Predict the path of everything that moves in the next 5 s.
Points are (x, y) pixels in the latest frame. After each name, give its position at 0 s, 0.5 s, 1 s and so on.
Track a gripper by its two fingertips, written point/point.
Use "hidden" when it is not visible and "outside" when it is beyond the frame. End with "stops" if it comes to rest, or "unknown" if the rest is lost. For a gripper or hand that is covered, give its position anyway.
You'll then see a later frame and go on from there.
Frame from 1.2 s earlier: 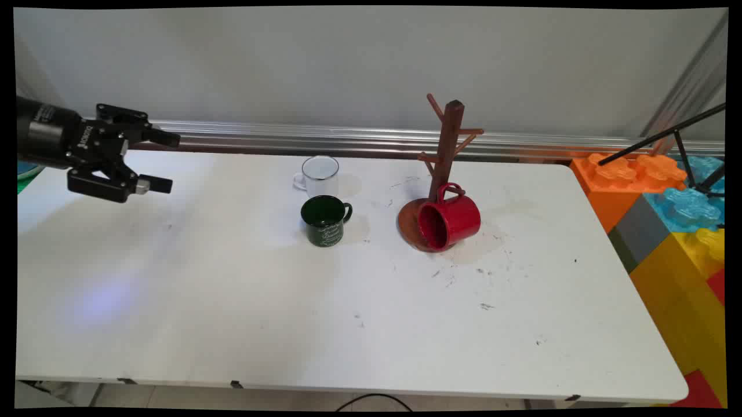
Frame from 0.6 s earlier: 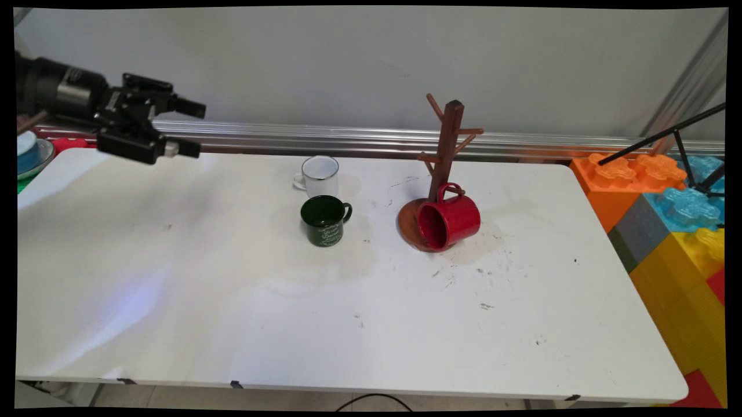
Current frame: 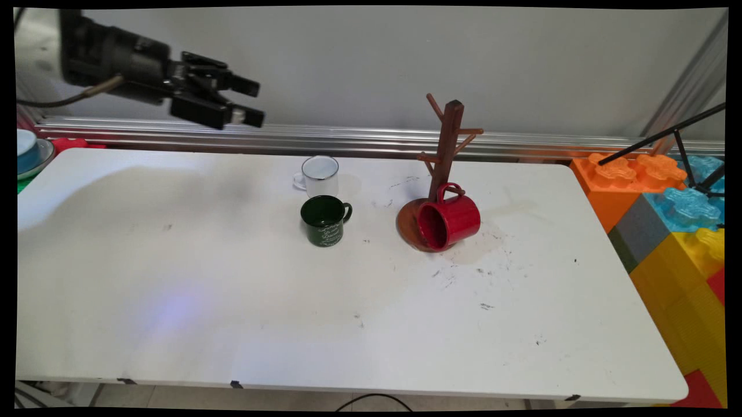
robot gripper: (259, 89)/(263, 119) (322, 105)/(340, 132) (368, 138)/(393, 164) (389, 175)/(420, 199) (409, 204)/(439, 228) (426, 213)/(456, 238) (440, 218)/(469, 243) (450, 224)/(471, 243) (459, 231)/(468, 239) (465, 236)/(469, 241) (469, 229)/(474, 234)

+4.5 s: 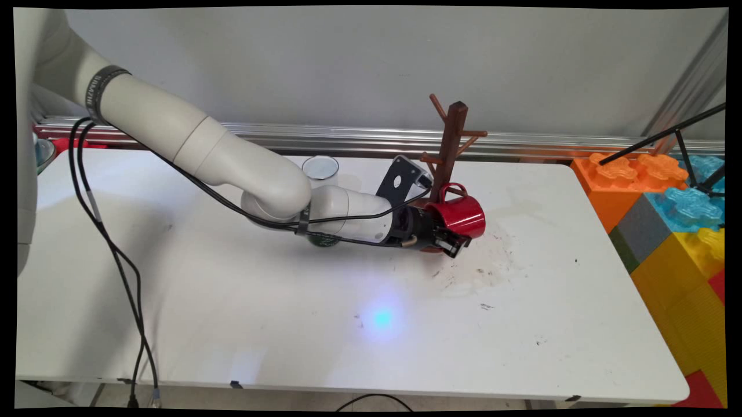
red mug: (454, 219) (459, 213) (461, 211) (461, 210) (458, 212) (442, 217) (414, 216) (376, 215) (342, 222) (331, 235) (333, 247)
robot gripper: (465, 236)/(470, 241) (469, 228)/(474, 233) (471, 223)/(477, 228) (470, 224)/(476, 228) (466, 227)/(471, 233) (448, 234)/(453, 240) (417, 236)/(420, 242) (375, 237)/(377, 244) (337, 243)/(335, 250) (322, 256)/(320, 262) (323, 267)/(321, 273)

